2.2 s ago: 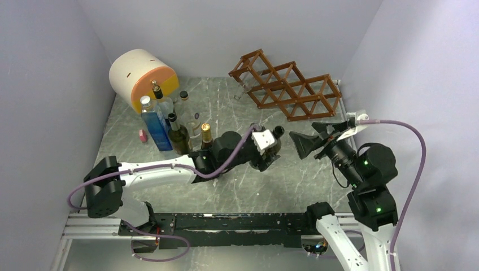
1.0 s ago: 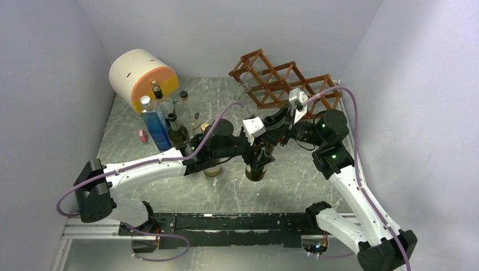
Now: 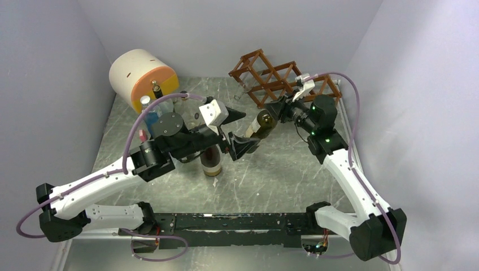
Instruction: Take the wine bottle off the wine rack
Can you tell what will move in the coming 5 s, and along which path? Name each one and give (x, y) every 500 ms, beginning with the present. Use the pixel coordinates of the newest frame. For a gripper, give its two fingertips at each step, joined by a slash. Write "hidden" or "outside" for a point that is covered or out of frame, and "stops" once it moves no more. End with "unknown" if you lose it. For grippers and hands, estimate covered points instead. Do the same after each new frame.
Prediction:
dark green wine bottle: (260, 127) (241, 121) (218, 129) stops
robot's left gripper: (247, 116)/(260, 140) (234, 104)/(250, 127) (189, 95)/(211, 113) (188, 96)/(211, 114) (190, 98)/(212, 116) (192, 99)/(214, 117) (195, 101)/(216, 119) (195, 103)/(216, 122) (192, 104)/(213, 123) (189, 106)/(209, 125) (189, 109)/(209, 128)
robot's right gripper: (265, 104)/(270, 102) (236, 100)/(241, 96) (205, 112)/(210, 107) (199, 110)/(213, 97) (226, 86)/(248, 79) (273, 98)/(288, 101) (298, 99)/(311, 104) (266, 96)/(285, 103) (240, 96)/(255, 106) (239, 91)/(245, 97) (240, 99)/(244, 103)

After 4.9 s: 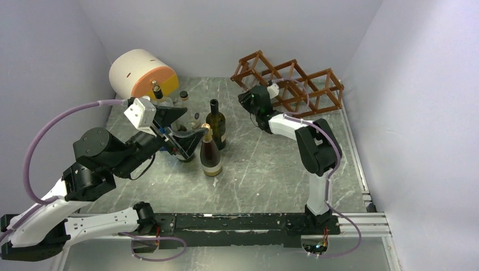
clear glass bottle: (255, 84) (253, 95) (256, 114) (267, 136) (269, 158) (268, 155) (269, 144) (264, 143) (257, 143) (245, 142) (241, 142)
robot's left gripper: (189, 108)/(209, 127) (193, 111)/(213, 129) (221, 107)/(238, 132) (267, 142)/(264, 169) (278, 147)/(271, 169) (274, 146)/(274, 162) (269, 138)/(275, 153) (269, 143)/(275, 157) (261, 134)/(274, 155) (244, 125)/(258, 149) (230, 122)/(246, 145)
robot's right gripper: (240, 96)/(244, 100) (241, 114)/(246, 118) (253, 134)/(259, 136) (274, 163)/(280, 165) (281, 180)/(287, 180) (282, 168)/(296, 167) (286, 139)/(302, 140) (279, 121)/(284, 121) (271, 117)/(278, 116) (245, 121)/(251, 118) (232, 124)/(244, 116)

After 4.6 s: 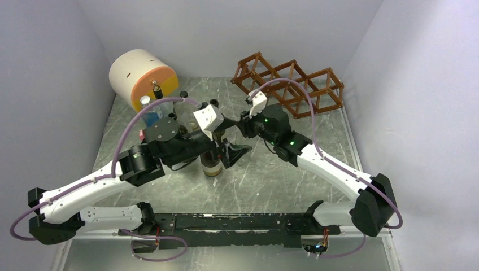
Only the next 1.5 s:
robot's left gripper: (237, 123)/(252, 147) (229, 122)/(244, 145) (185, 75)/(209, 89) (132, 75)/(161, 80)
robot's right gripper: (237, 122)/(243, 119) (230, 126)/(247, 116) (257, 99)/(281, 94) (312, 92)/(341, 97)

